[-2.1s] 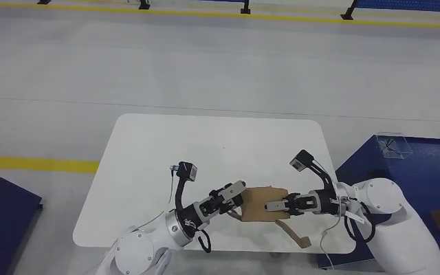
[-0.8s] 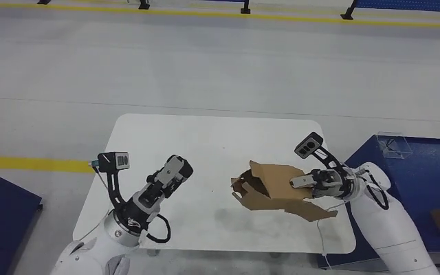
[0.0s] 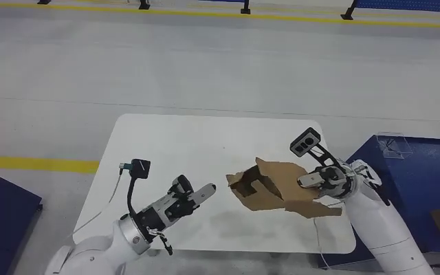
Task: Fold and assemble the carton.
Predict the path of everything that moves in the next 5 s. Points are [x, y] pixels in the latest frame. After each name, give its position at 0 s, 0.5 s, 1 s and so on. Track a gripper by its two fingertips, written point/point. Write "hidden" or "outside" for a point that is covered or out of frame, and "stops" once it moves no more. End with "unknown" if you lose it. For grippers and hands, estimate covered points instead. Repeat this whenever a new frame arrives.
brown cardboard carton: [277, 188] [274, 197] [277, 203] [283, 203] [286, 194] [280, 189] [274, 202] [273, 208] [276, 202] [278, 204] [283, 198]
robot's left gripper: [192, 181]/[214, 187] [199, 188]/[222, 197] [204, 197]/[229, 206] [211, 202]/[239, 211] [194, 186]/[219, 190] [203, 180]/[237, 204] [218, 189]/[258, 212] [218, 185]/[260, 209] [209, 171]/[247, 195] [196, 170]/[233, 185] [199, 168]/[234, 183]
robot's right gripper: [298, 184]/[297, 184] [291, 194]/[290, 194] [294, 197]/[293, 198] [301, 199]/[300, 199] [305, 185]/[304, 185] [295, 191]/[294, 191] [289, 206]/[289, 206] [285, 206]/[285, 206] [296, 185]/[295, 186] [293, 192]/[293, 192] [306, 186]/[305, 186]

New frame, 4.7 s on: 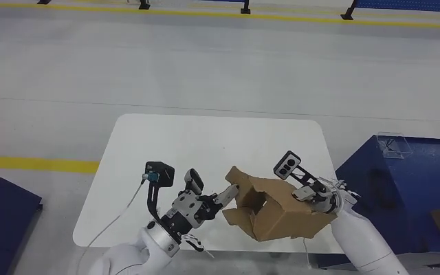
brown cardboard carton: [277, 207] [287, 192] [284, 196] [275, 204] [273, 205] [275, 203] [277, 201] [276, 205] [273, 212] [272, 214] [278, 205]
robot's left gripper: [200, 173]/[238, 188] [195, 171]/[223, 184] [212, 181]/[245, 202] [220, 191]/[260, 213] [200, 172]/[229, 182] [209, 185]/[248, 204] [209, 175]/[246, 196] [179, 165]/[215, 180] [210, 178]/[248, 205] [224, 186]/[264, 213] [200, 172]/[234, 192]
robot's right gripper: [294, 197]/[293, 197] [317, 173]/[316, 174] [299, 187]/[298, 188] [288, 200]/[288, 201] [280, 202]/[280, 202] [278, 210]/[278, 210] [290, 190]/[290, 191] [281, 189]/[281, 189] [279, 192]/[278, 192] [272, 202]/[272, 203] [286, 184]/[285, 184]

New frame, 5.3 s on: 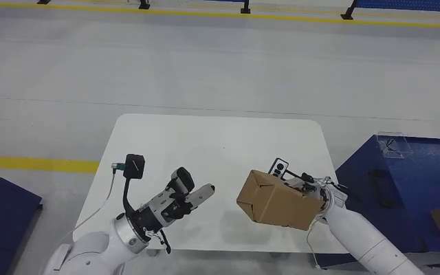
brown cardboard carton: [278, 201] [277, 185] [274, 174] [265, 180] [255, 186] [247, 190] stops
robot's left gripper: [192, 173]/[212, 189] [191, 173]/[213, 189] [191, 173]/[213, 189] [191, 173]/[213, 189] [191, 173]/[213, 189] [191, 173]/[213, 189] [191, 173]/[213, 189] [191, 173]/[213, 189] [191, 173]/[213, 189] [191, 178]/[224, 187] [190, 182]/[229, 189]
robot's right gripper: [286, 184]/[285, 184] [286, 184]/[285, 184] [283, 137]/[283, 137] [280, 167]/[280, 167] [275, 187]/[274, 187] [264, 193]/[254, 193] [281, 143]/[281, 144] [276, 139]/[276, 139] [284, 131]/[266, 149] [289, 134]/[281, 151] [263, 174]/[286, 169]

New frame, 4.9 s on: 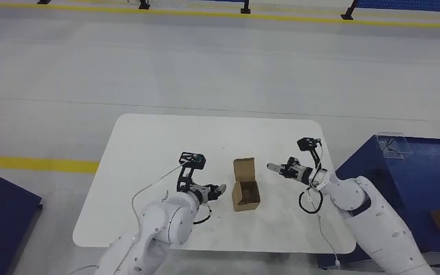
brown cardboard carton: [246, 188] [246, 188] [246, 188] [247, 188] [246, 188] [246, 188] [246, 188] [252, 197] [250, 179] [233, 181] [236, 189]
robot's left gripper: [189, 181]/[228, 187] [200, 180]/[237, 190] [207, 181]/[242, 193] [209, 183]/[244, 195] [214, 178]/[251, 189] [223, 166]/[250, 177] [235, 166]/[253, 172] [250, 177]/[250, 177] [246, 163]/[246, 163] [222, 170]/[222, 170] [224, 175]/[228, 174]
robot's right gripper: [267, 166]/[287, 163] [257, 185]/[281, 177] [250, 193]/[275, 181] [250, 195]/[275, 184] [251, 187]/[276, 178] [267, 172]/[287, 169] [267, 172]/[286, 170] [263, 173]/[284, 170] [271, 162]/[288, 163] [269, 160]/[288, 162] [263, 173]/[287, 170]

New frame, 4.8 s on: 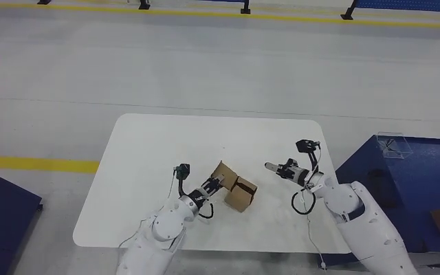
brown cardboard carton: [235, 188] [237, 190] stops
robot's left gripper: [223, 175]/[223, 175] [224, 180]/[243, 181] [233, 180]/[260, 190] [239, 180]/[267, 192] [240, 180]/[268, 191] [241, 181]/[269, 193] [241, 183]/[269, 194] [241, 183]/[269, 194] [237, 178]/[265, 188] [222, 166]/[249, 183] [230, 162]/[246, 199]
robot's right gripper: [264, 165]/[286, 165] [260, 184]/[286, 175] [253, 195]/[277, 182] [257, 183]/[281, 176] [255, 189]/[275, 183] [252, 189]/[274, 182] [251, 190]/[273, 182] [250, 189]/[272, 183] [249, 190]/[272, 186] [256, 181]/[277, 179] [265, 172]/[286, 175]

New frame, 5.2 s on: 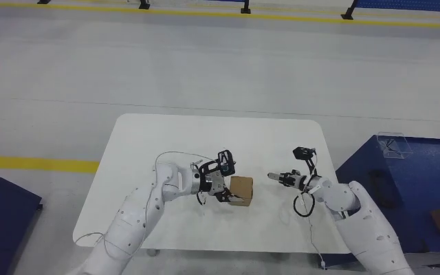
robot's left gripper: [236, 166]/[244, 205] [234, 168]/[240, 205] [230, 168]/[237, 206] [231, 173]/[237, 205] [233, 173]/[238, 200] [234, 177]/[239, 197] [241, 178]/[249, 190] [227, 178]/[242, 187] [246, 156]/[266, 187] [259, 185]/[260, 186] [259, 190]/[259, 190]
robot's right gripper: [267, 175]/[291, 176] [251, 187]/[277, 181] [249, 179]/[273, 174] [250, 177]/[275, 173] [251, 176]/[276, 173] [253, 170]/[278, 169] [283, 148]/[300, 156] [279, 157]/[296, 164] [275, 161]/[293, 167] stops

